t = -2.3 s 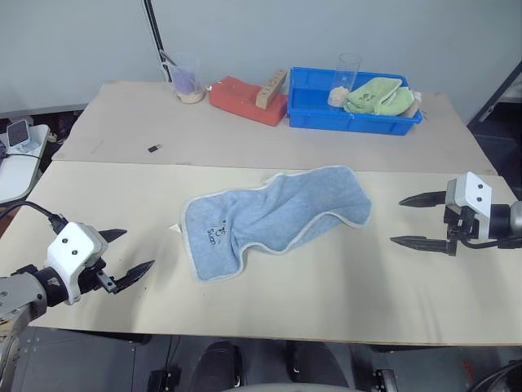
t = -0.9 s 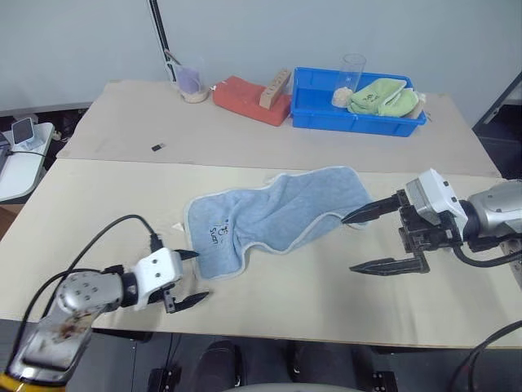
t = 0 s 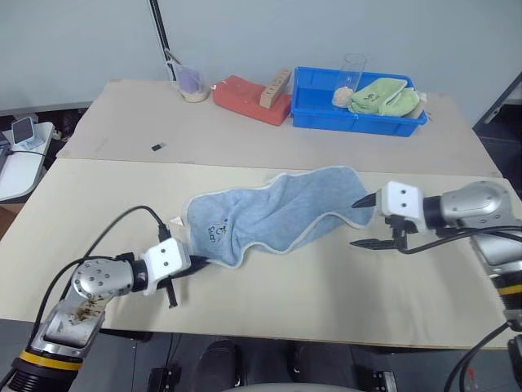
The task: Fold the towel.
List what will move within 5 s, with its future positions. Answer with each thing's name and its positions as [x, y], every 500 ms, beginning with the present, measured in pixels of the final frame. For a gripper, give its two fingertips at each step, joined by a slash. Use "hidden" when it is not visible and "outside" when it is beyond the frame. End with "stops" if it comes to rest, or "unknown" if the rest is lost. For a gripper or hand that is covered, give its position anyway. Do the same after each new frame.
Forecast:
light blue towel: [276, 215] [278, 207] [280, 199] [282, 191] [287, 187] [284, 217] [284, 224] [285, 221] [290, 222] [303, 222] [315, 221]
left gripper: [209, 260]/[208, 263] [199, 221]/[199, 224] [192, 187]/[192, 190] [185, 153]/[185, 156] [178, 179]/[178, 182] [173, 217]/[173, 220] [182, 205]/[182, 207] [183, 180]/[193, 198] [209, 188]/[217, 226] [230, 196]/[234, 238] [250, 203]/[252, 251]
right gripper: [351, 207]/[349, 243] [362, 196]/[361, 221] [378, 176]/[377, 190] [393, 156]/[393, 158] [406, 185]/[406, 187] [407, 228]/[407, 230] [398, 218]/[398, 220] [408, 201]/[391, 211] [417, 210]/[392, 223] [420, 210]/[405, 218] [422, 209]/[417, 213]

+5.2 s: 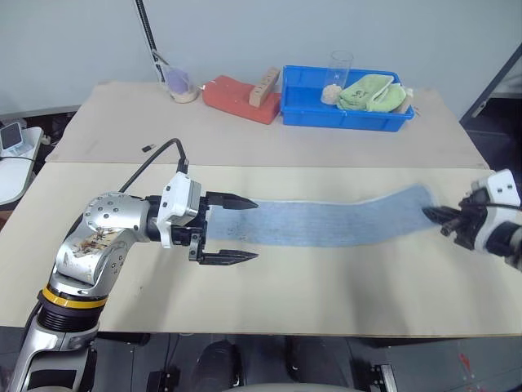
light blue towel: [320, 221] [298, 222] [289, 223] [289, 223] [289, 223] [308, 225] [330, 224] [336, 227] [338, 228] [335, 227] [331, 225]
left gripper: [259, 206]/[259, 256] [253, 204]/[257, 252] [224, 206]/[240, 239] [195, 216]/[219, 225] [219, 223]/[225, 225] [246, 208]/[249, 210] [338, 213]/[339, 216] [359, 203]/[376, 230] [318, 208]/[322, 216] [312, 220]/[313, 223] [311, 206]/[311, 208]
right gripper: [423, 209]/[423, 211] [347, 214]/[344, 217] [321, 207]/[303, 225] [312, 199]/[298, 231] [308, 197]/[302, 234] [340, 195]/[331, 232] [392, 211]/[374, 248] [405, 208]/[383, 243] [358, 201]/[345, 215] [339, 212]/[336, 215] [361, 205]/[359, 207]

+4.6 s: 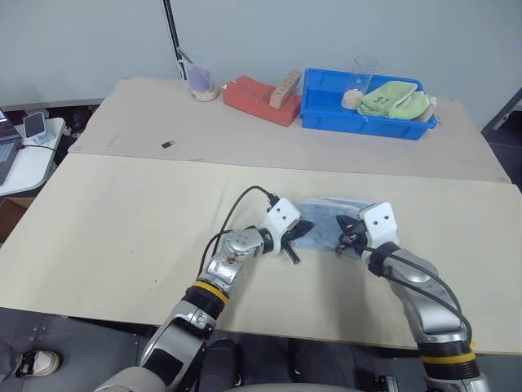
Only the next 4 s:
light blue towel: [334, 226] [330, 225] [330, 225] [331, 226] [330, 226] [327, 226] [350, 217] [373, 207] [383, 203]
left gripper: [313, 223]/[314, 225] [311, 201]/[311, 204] [316, 199]/[317, 201] [302, 210]/[303, 221] [279, 210]/[280, 244] [260, 212]/[262, 262] [261, 203]/[265, 252] [262, 194]/[269, 241] [245, 190]/[259, 233]
right gripper: [338, 216]/[336, 217] [366, 203]/[365, 204] [358, 201]/[357, 203] [362, 213]/[357, 216] [368, 214]/[352, 220] [368, 213]/[344, 224] [384, 209]/[368, 214] [400, 204]/[392, 203] [441, 195]/[409, 192]

